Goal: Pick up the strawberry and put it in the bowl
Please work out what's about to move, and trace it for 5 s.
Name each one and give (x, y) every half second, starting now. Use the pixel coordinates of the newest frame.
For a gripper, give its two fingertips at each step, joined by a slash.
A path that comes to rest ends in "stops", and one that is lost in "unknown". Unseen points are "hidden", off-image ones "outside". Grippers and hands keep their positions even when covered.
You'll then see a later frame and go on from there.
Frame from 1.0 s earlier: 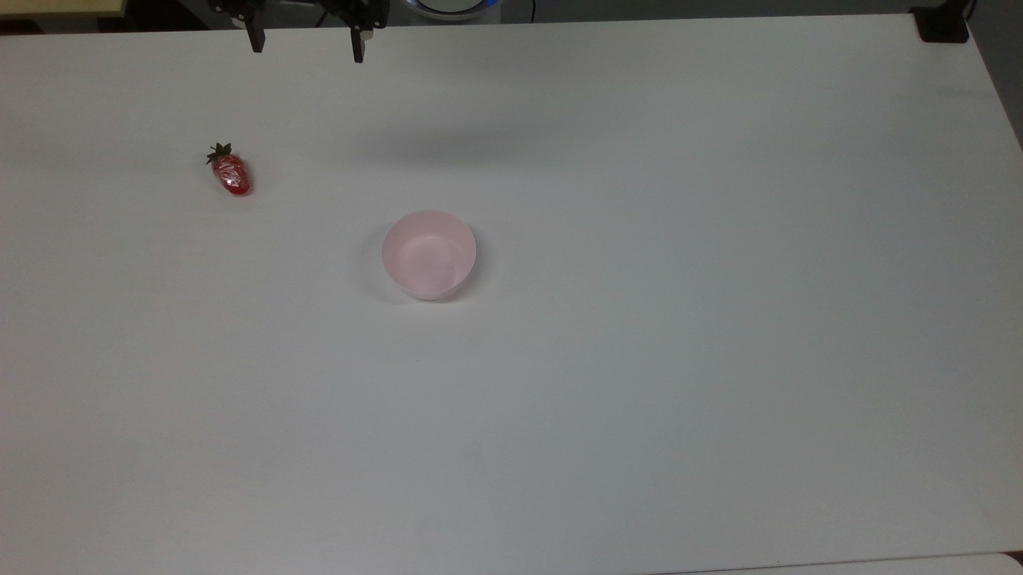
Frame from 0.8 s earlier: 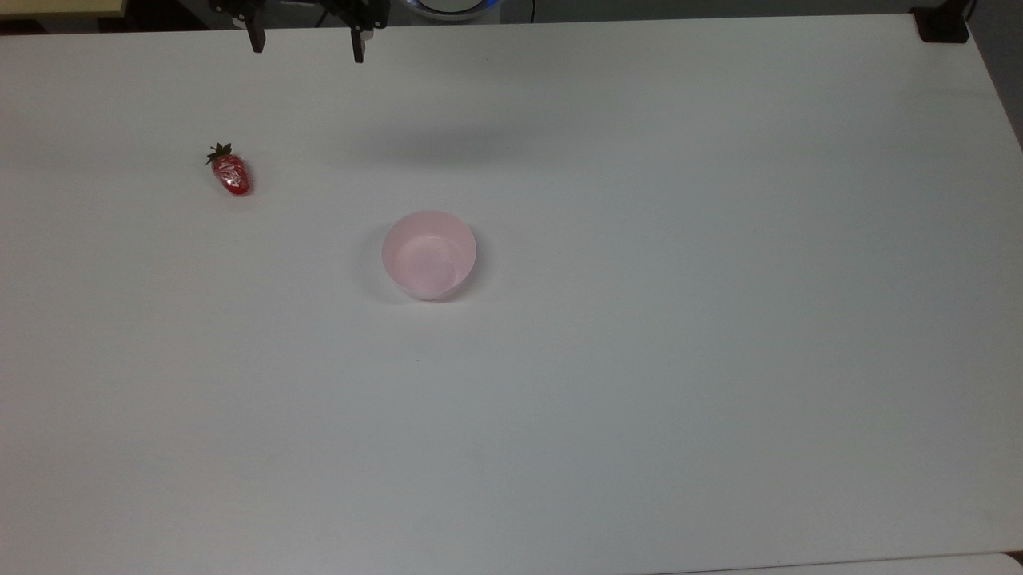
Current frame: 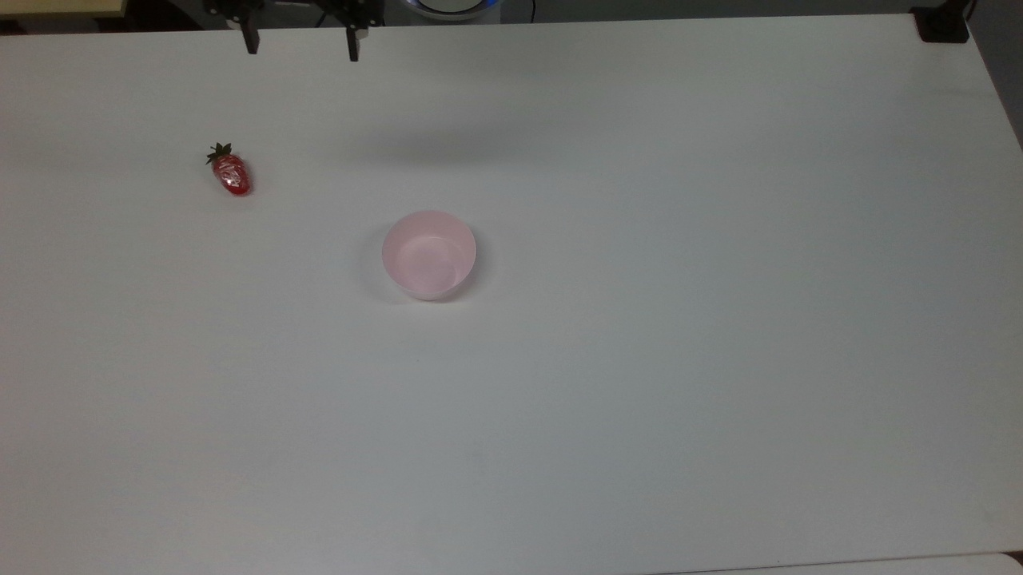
red strawberry: (230, 171) (230, 171) (230, 171) (230, 171) (230, 171) (229, 173) (227, 177) (237, 176) (358, 212) (430, 265) (447, 245)
black two-finger gripper: (253, 53)/(353, 61) (176, 62)/(272, 50) (141, 142)/(225, 125) (170, 171)/(242, 150) (193, 180)/(253, 161) (205, 185)/(250, 171) (211, 185)/(245, 174) (221, 187)/(257, 173) (342, 222)/(376, 206) (408, 268)/(452, 251) (378, 239)/(457, 223)

